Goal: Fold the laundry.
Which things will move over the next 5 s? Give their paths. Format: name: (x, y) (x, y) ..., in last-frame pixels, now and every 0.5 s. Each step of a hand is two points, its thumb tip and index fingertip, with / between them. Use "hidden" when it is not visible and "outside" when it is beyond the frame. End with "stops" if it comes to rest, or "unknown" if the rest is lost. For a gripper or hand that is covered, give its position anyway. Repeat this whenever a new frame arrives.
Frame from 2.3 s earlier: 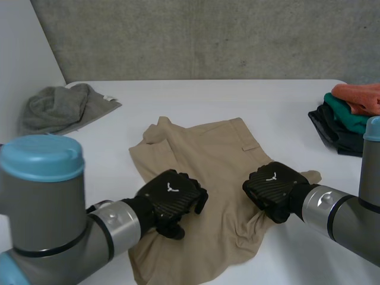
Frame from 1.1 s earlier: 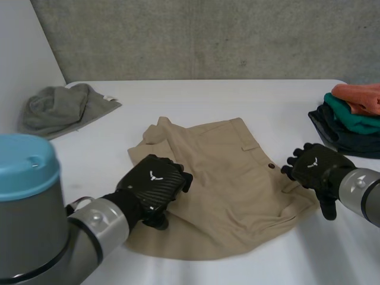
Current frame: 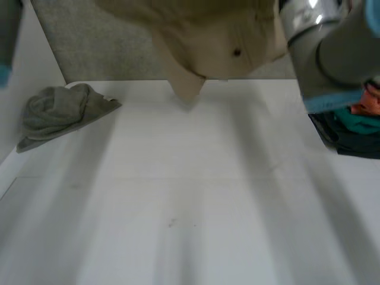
khaki shorts: (199, 30) (199, 145) (201, 173) (200, 148) (199, 134) (202, 167) (205, 193) (205, 190) (203, 187) (202, 185) (202, 183)
left robot hand: outside (129, 194)/(146, 175) (129, 183)/(156, 159) (134, 168)/(153, 147) (140, 156)/(154, 136) (150, 149)/(168, 127) (158, 144)/(179, 122) (155, 147)/(170, 132) (128, 154)/(142, 135) (121, 173)/(140, 142) (137, 231)/(157, 200)
right robot hand: outside (262, 188)/(244, 172) (264, 175)/(252, 158) (256, 163)/(243, 145) (253, 162)/(239, 143) (268, 203)/(248, 185) (279, 236)/(256, 219) (280, 235)/(257, 217) (276, 232)/(253, 212) (273, 221)/(251, 201) (276, 209)/(254, 187)

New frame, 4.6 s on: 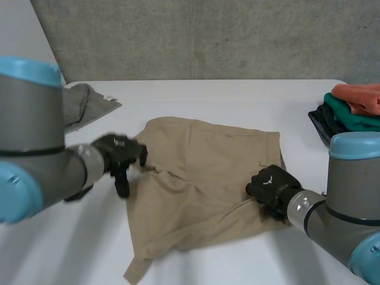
khaki shorts: (202, 184) (203, 183) (203, 183) (203, 183) (202, 183) (202, 182) (202, 182) (203, 183) (204, 183) (204, 182) (207, 156)
left robot hand: (123, 195)/(143, 163) (141, 240)/(161, 209) (155, 271)/(175, 239) (167, 279)/(186, 244) (151, 272)/(174, 235) (144, 273)/(171, 231) (147, 262)/(173, 220) (146, 233)/(166, 197) (185, 231)/(218, 181) (195, 224)/(210, 198) (174, 122)/(190, 95)
right robot hand: (273, 215)/(251, 194) (276, 208)/(255, 185) (278, 203)/(257, 178) (276, 200)/(256, 176) (275, 195)/(255, 170) (272, 186)/(256, 163) (270, 183)/(256, 162) (269, 186)/(253, 164) (275, 187)/(257, 164) (275, 187)/(257, 163) (267, 136)/(257, 112)

